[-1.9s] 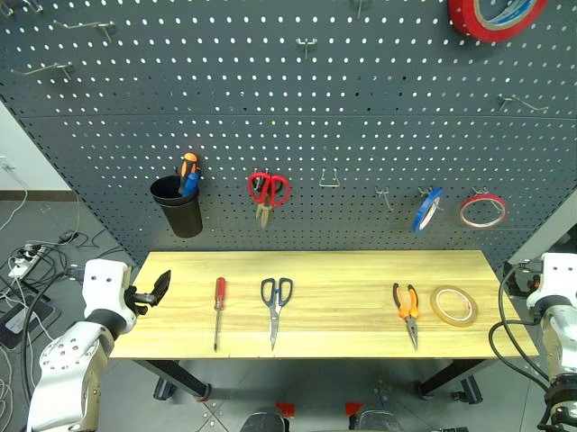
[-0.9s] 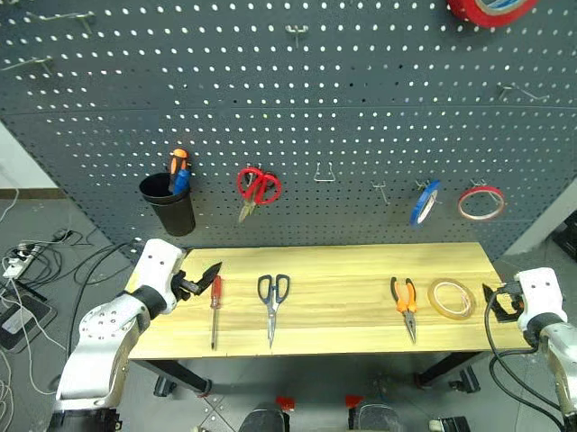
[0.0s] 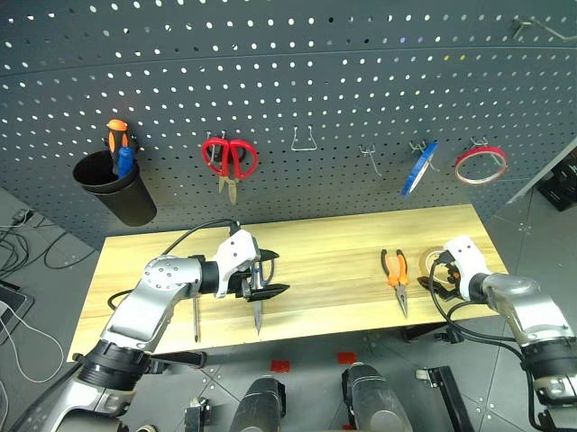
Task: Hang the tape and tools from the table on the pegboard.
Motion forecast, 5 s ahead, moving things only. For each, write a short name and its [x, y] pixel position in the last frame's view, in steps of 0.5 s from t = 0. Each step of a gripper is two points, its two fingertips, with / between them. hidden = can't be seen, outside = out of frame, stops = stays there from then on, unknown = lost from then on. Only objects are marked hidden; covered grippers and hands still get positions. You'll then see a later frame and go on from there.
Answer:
yellow tape roll: [440, 266] [439, 263] [437, 259] [418, 232] [363, 176] [362, 184] [356, 181] [354, 181] [357, 183] [358, 183] [363, 184]
orange and black pliers: [398, 279] [395, 278] [393, 278] [387, 279] [391, 283] [390, 283] [387, 281] [384, 280] [373, 263] [319, 184] [270, 105]
red-handled screwdriver: [196, 301] [195, 301] [194, 302] [189, 305] [192, 303] [190, 304] [188, 306] [186, 308] [187, 310] stops
left gripper: [290, 286]/[279, 256] [298, 274]/[284, 243] [305, 262]/[289, 231] [307, 250]/[288, 220] [288, 234]/[264, 209] [288, 247]/[266, 220] [292, 267]/[280, 235] [295, 267]/[282, 235] [290, 264]/[275, 234] [263, 251]/[240, 231] [246, 237]/[215, 223]
right gripper: [417, 279]/[446, 267] [418, 275]/[438, 267] [418, 271]/[430, 267] [398, 244]/[405, 247] [341, 197]/[348, 194] [353, 251]/[380, 244] [366, 272]/[397, 268] [373, 277]/[395, 274] [366, 264]/[380, 262] [306, 189]/[321, 185] [253, 111]/[268, 107]

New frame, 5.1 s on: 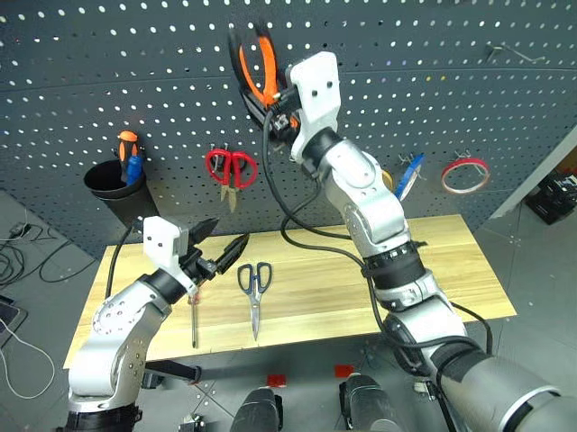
yellow tape roll: [368, 185] [370, 183] [374, 179] [376, 178] [375, 174] [377, 168] [374, 168] [369, 167] [373, 166] stops
orange and black pliers: [264, 88] [282, 99] [293, 123] [305, 128] [311, 124] [314, 116] [309, 116] stops
blue-handled scissors: [254, 295] [257, 292] [259, 288] [260, 287] [260, 285] [261, 281] [255, 282] [248, 284] [239, 261] [232, 210] [216, 171]
red-handled screwdriver: [194, 307] [196, 303] [198, 298] [199, 297] [198, 293] [197, 288] [194, 290] stops
left gripper: [250, 233]/[219, 219] [263, 224]/[231, 210] [260, 228]/[228, 214] [264, 239]/[229, 229] [262, 269]/[231, 260] [268, 296]/[246, 292] [259, 295]/[246, 292] [248, 294]/[241, 292] [237, 270]/[232, 267] [229, 223]/[222, 220] [215, 187]/[208, 185]
right gripper: [247, 94]/[262, 90] [267, 106]/[280, 103] [281, 141]/[297, 135] [304, 203]/[332, 184] [310, 276]/[331, 247] [304, 322]/[321, 287] [307, 304]/[326, 271] [310, 280]/[331, 248] [315, 256]/[338, 224] [318, 235]/[343, 204] [318, 228]/[344, 197]

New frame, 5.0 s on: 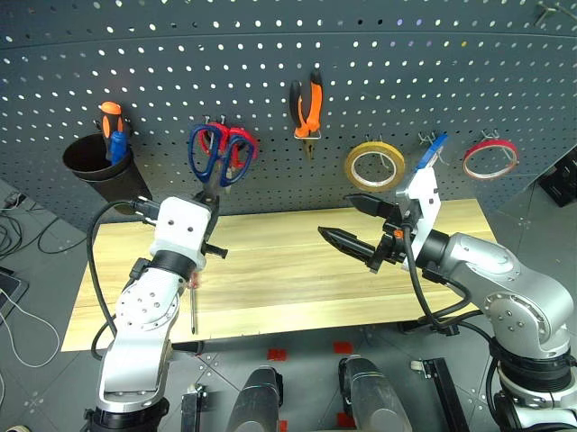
yellow tape roll: [374, 166] [373, 166] [372, 166] [373, 164] [374, 162] [374, 162] [381, 176] [385, 187] [382, 189] [376, 189] [373, 191]
orange and black pliers: [307, 113] [307, 113] [304, 115] [304, 112] [304, 109] [302, 108] [319, 127] [326, 137] [324, 141] [318, 142] [316, 144]
blue-handled scissors: [216, 171] [225, 175] [224, 157] [223, 156] [223, 156] [220, 158] [243, 166] [254, 175] [252, 178] [247, 180] [244, 182]
red-handled screwdriver: [192, 291] [192, 291] [191, 292] [185, 289] [179, 287] [171, 291] [157, 251] [44, 67] [80, 93] [113, 128] [142, 156]
left gripper: [215, 187]/[208, 185] [225, 193]/[216, 192] [217, 245]/[183, 247] [204, 257]/[179, 258] [190, 270]/[174, 270] [175, 284]/[169, 284] [165, 238]/[154, 237] [57, 49]/[32, 50] [79, 58]/[42, 59] [96, 75]/[41, 75] [105, 85]/[32, 82]
right gripper: [318, 228]/[344, 197] [314, 226]/[340, 194] [308, 237]/[334, 206] [301, 244]/[328, 216] [294, 251]/[322, 226] [291, 257]/[316, 230] [282, 251]/[298, 201] [285, 220]/[301, 175] [285, 218]/[302, 172] [286, 217]/[303, 173] [288, 212]/[310, 172]

